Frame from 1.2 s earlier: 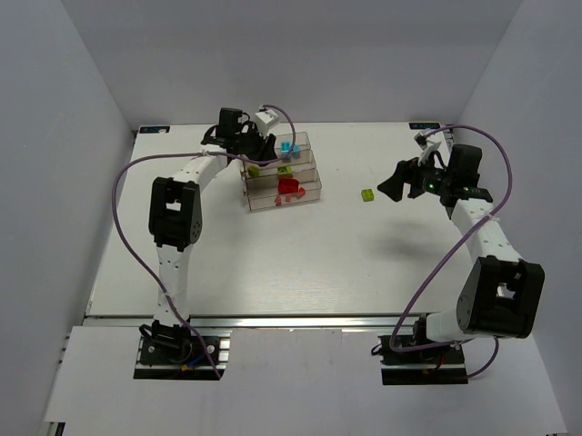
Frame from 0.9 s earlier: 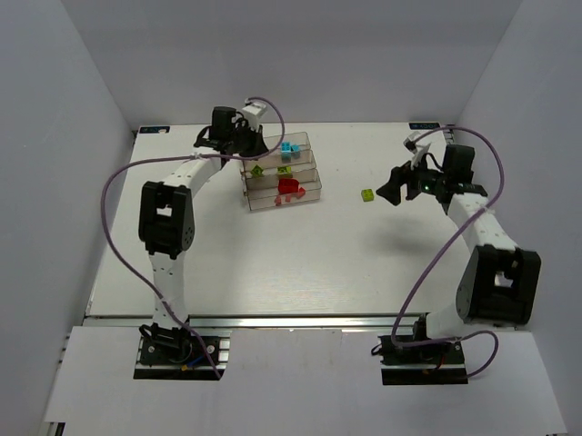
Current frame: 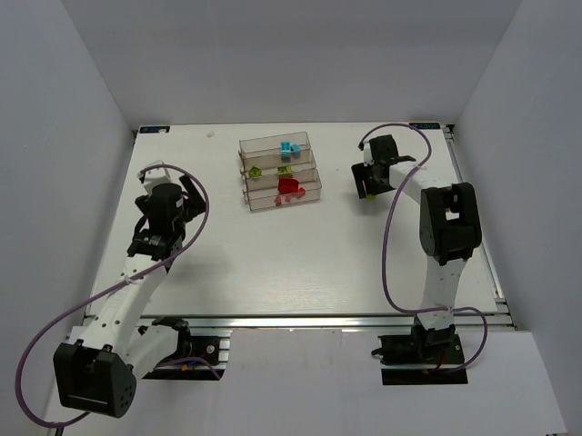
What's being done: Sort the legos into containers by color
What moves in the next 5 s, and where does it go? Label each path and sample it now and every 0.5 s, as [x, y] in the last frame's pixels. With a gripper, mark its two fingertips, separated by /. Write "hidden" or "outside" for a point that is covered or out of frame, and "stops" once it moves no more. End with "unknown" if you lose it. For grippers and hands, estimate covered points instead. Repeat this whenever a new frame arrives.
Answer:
lime green lego brick: [370, 194] hidden [301, 153] hidden hidden [300, 164] stops
lime green lego brick: hidden hidden hidden hidden hidden [176, 236] hidden [153, 237] stops
robot's left gripper: [168, 209]/[196, 195] [163, 210]/[191, 195] [165, 244]/[189, 226] [158, 249]/[181, 230] [158, 248]/[180, 229] [161, 246]/[176, 231] [165, 243]/[179, 225] [158, 242]/[173, 220] [155, 240]/[160, 215] [159, 243]/[156, 218] [148, 247]/[142, 224]
robot's right gripper: [361, 196]/[380, 191] [365, 197]/[374, 194] [333, 184]/[338, 176] [287, 156]/[291, 148] [288, 167]/[295, 152] [303, 158]/[306, 154] [324, 190]/[336, 174] [328, 193]/[340, 177] [333, 198]/[342, 179] [339, 196]/[348, 179] [349, 192]/[358, 176]

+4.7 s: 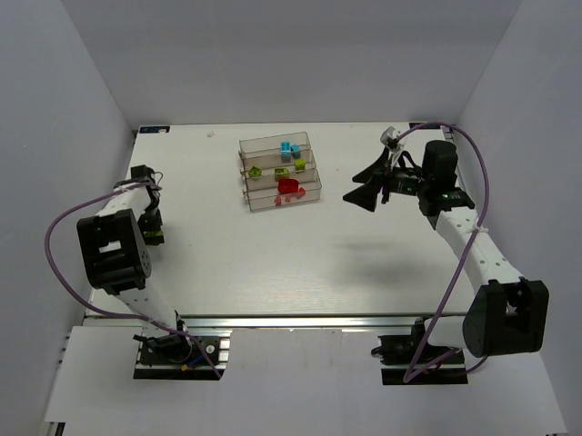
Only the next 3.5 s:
lime green lego brick: [154, 235] [156, 232] [183, 210] [222, 176] [258, 142] [269, 144] [269, 158] [265, 169]
robot's left gripper: [155, 244]/[150, 220] [148, 248]/[143, 228] [154, 234]/[153, 224] [217, 182]/[222, 175] [258, 137]/[265, 140] [275, 140]/[280, 148] [277, 146]/[285, 159] [277, 142]/[277, 142]
robot's right gripper: [343, 195]/[352, 178] [352, 192]/[362, 177] [357, 191]/[367, 176] [369, 179]/[369, 179] [374, 191]/[374, 191] [376, 190]/[376, 190] [381, 189]/[381, 189] [374, 197]/[394, 185]

